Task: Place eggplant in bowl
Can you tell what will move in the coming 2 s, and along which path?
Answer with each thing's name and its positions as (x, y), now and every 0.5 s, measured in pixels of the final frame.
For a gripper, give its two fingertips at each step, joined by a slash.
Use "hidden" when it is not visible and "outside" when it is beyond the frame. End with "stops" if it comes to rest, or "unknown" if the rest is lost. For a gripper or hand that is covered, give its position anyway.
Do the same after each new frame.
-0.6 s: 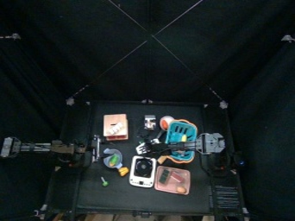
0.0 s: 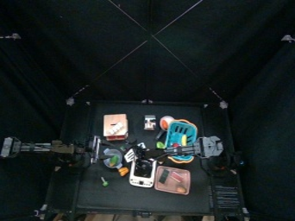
white slotted spatula: (134, 153) (127, 156) stops
robot's right gripper: (123, 154)/(129, 150) (115, 159)/(120, 154) stops

